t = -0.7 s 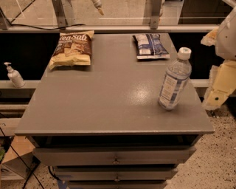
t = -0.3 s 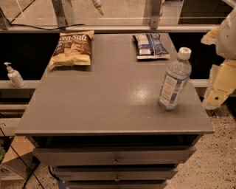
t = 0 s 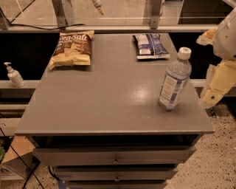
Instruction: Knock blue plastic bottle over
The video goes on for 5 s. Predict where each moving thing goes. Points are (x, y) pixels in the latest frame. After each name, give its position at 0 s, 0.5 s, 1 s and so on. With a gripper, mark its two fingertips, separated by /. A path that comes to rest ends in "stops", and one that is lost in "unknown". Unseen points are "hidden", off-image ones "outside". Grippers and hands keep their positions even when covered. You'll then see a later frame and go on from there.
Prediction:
clear plastic bottle with blue label: (175, 81) (175, 81) (174, 81) (173, 82) (169, 82) (157, 82) (154, 84) (156, 87) (159, 86) (159, 84) (153, 83)
robot gripper with yellow fingers: (201, 105)/(198, 41) (190, 104)/(187, 46) (179, 101)/(176, 54) (168, 95)/(166, 61) (160, 90)/(159, 65) (147, 91)/(149, 67) (144, 95)/(146, 72) (146, 101)/(147, 78) (148, 101)/(148, 78) (151, 101)/(149, 74) (152, 109)/(149, 66)

